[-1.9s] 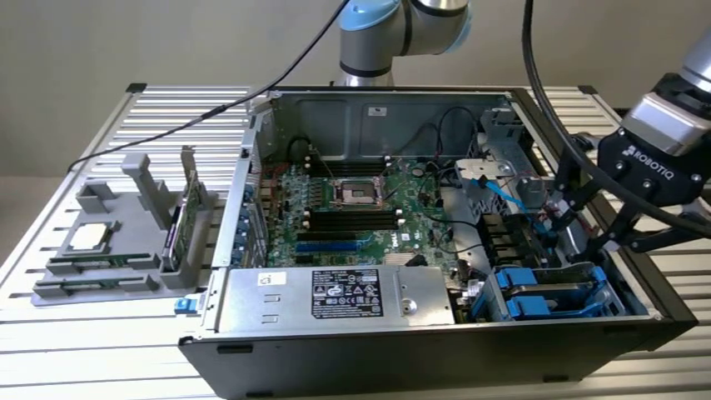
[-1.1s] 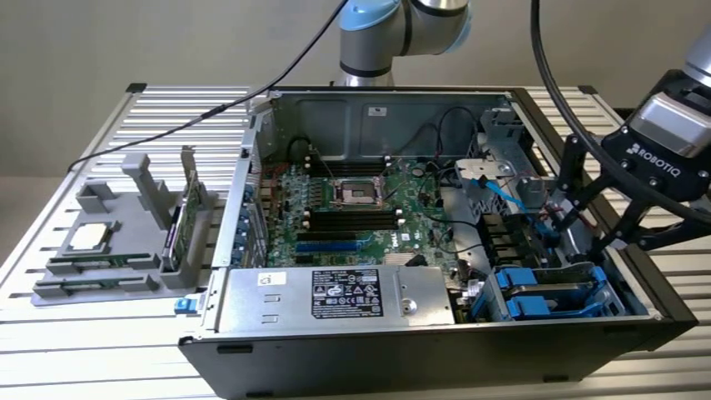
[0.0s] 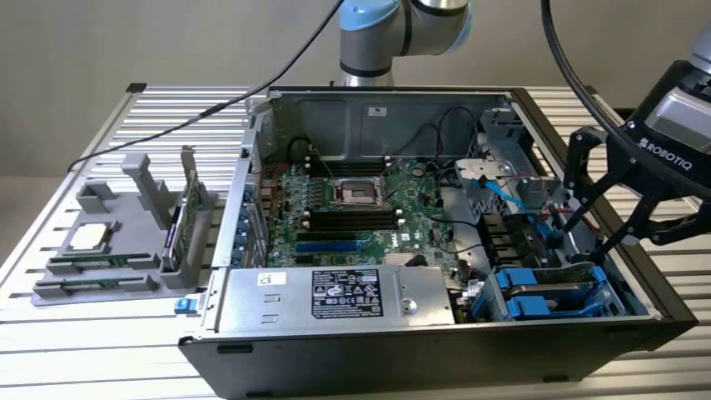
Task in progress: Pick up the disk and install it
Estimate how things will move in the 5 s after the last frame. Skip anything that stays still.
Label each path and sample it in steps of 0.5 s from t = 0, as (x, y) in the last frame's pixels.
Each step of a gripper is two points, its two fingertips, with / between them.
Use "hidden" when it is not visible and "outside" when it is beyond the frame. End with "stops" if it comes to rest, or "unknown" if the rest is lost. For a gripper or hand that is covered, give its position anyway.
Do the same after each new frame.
gripper: (572, 228)/(604, 250) (576, 226)/(609, 247) (574, 226)/(608, 247) (571, 227)/(604, 247) (570, 229)/(604, 250) (572, 234)/(606, 255) (578, 245)/(614, 268) (582, 251)/(617, 274) (580, 248)/(614, 271) (580, 251)/(614, 275) (578, 253)/(611, 277)

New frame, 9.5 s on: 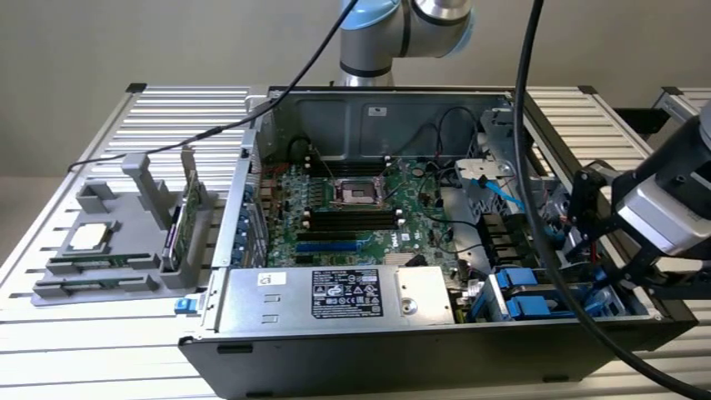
gripper: (576, 256)/(604, 283) (575, 257)/(603, 284) (577, 262)/(598, 282) (582, 270)/(589, 276) (582, 270)/(588, 276) (582, 270)/(587, 275) (579, 265)/(585, 271) (574, 261)/(580, 267) stops

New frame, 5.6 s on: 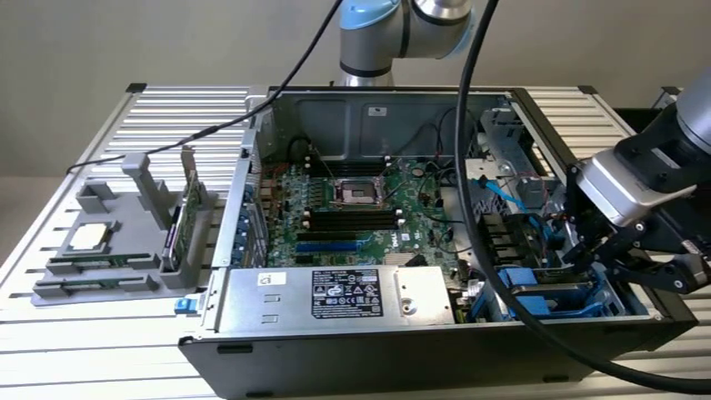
silver and black disk drive: (567, 244) (564, 244) (562, 243) (561, 243) (558, 242) (554, 241) (547, 234) (549, 233) (552, 233) (558, 239) (563, 245)
gripper: (574, 261)/(579, 267) (569, 261)/(574, 267) (567, 261)/(572, 267) (565, 261)/(570, 267) (562, 261)/(567, 267) (555, 259)/(559, 265) (547, 254)/(552, 260) (549, 254)/(554, 260) (554, 255)/(559, 261) (563, 263)/(568, 269) (570, 263)/(575, 268)

